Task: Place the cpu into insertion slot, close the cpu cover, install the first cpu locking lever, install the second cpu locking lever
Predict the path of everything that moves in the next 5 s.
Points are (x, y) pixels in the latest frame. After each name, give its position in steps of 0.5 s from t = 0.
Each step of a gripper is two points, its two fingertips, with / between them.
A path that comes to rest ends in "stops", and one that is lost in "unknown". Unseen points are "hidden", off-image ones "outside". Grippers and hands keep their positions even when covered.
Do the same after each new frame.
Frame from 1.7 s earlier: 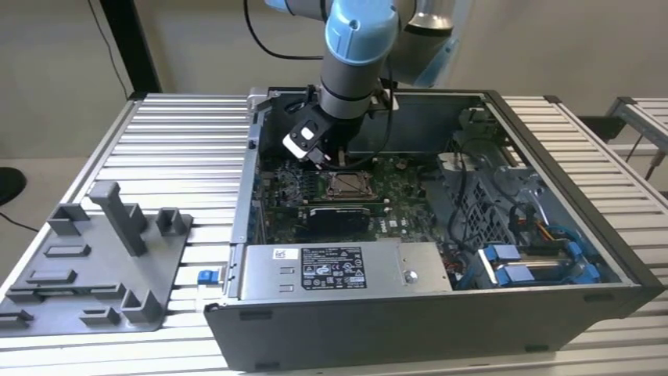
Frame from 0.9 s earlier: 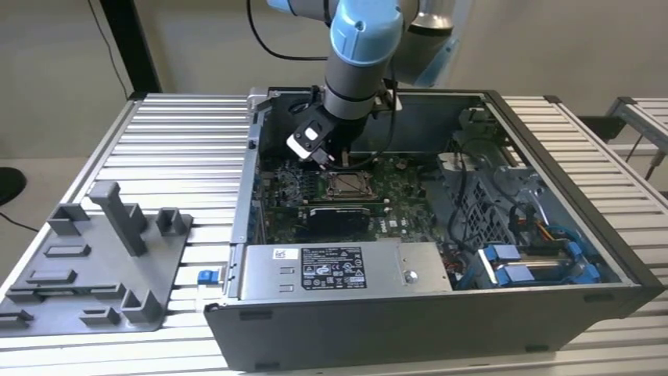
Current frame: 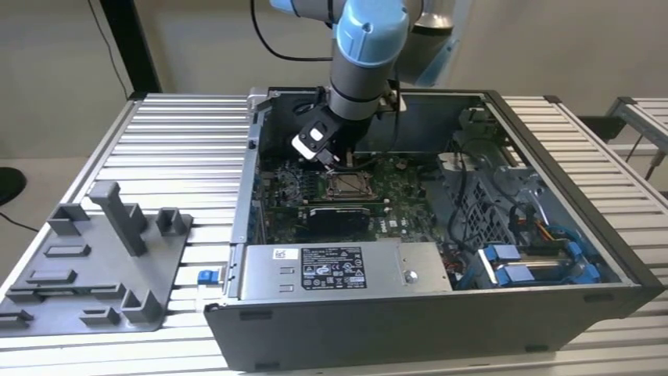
gripper: (334, 168)/(334, 168) (336, 168)/(336, 168) (338, 169)/(338, 169) (340, 169)/(340, 169) (342, 169)/(342, 169) (343, 170)/(343, 170) stops

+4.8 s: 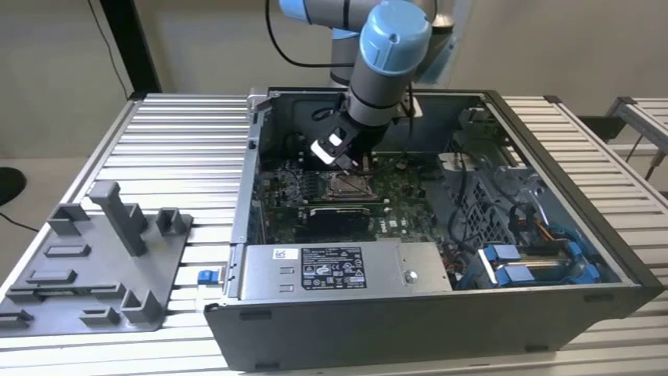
gripper: (348, 172)/(348, 172) (348, 172)/(348, 172) (349, 173)/(349, 173) (349, 174)/(349, 174) (349, 172)/(349, 172) (349, 169)/(349, 169) (350, 161)/(350, 161) (351, 153)/(351, 153) (352, 156)/(352, 156) (353, 161)/(353, 161) (354, 162)/(354, 162)

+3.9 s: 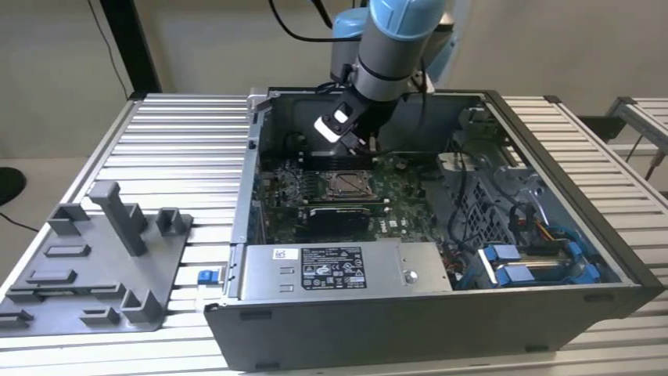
gripper: (352, 155)/(352, 155) (353, 160)/(353, 160) (354, 162)/(354, 162) (355, 165)/(355, 165) (356, 170)/(356, 170) (363, 173)/(363, 173) (363, 179)/(363, 179) (361, 178)/(361, 178) (352, 179)/(352, 179) (346, 179)/(346, 179) (339, 180)/(339, 180)

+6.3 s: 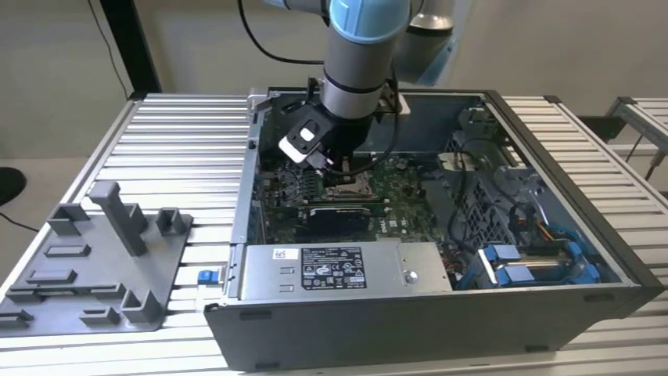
gripper: (330, 187)/(330, 187) (329, 188)/(329, 188) (329, 186)/(329, 186) (328, 188)/(328, 188) (327, 191)/(327, 191) (326, 194)/(326, 194) (325, 195)/(325, 195) stops

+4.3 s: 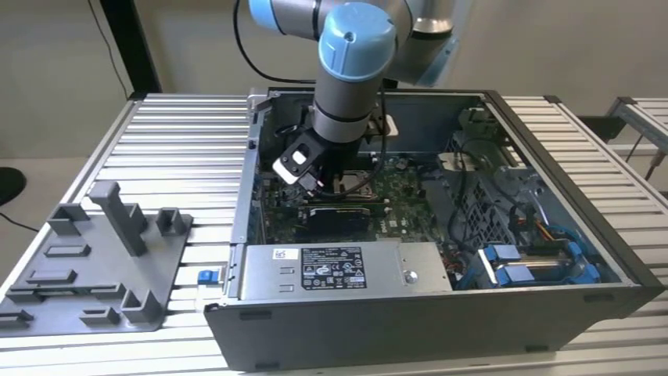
gripper: (323, 198)/(323, 198) (323, 199)/(323, 199) (323, 200)/(323, 200) (323, 201)/(323, 201) (323, 202)/(323, 202) (323, 196)/(323, 196) (323, 186)/(323, 186) (324, 179)/(324, 179) (324, 169)/(324, 169) (324, 158)/(324, 158) (325, 153)/(325, 153)

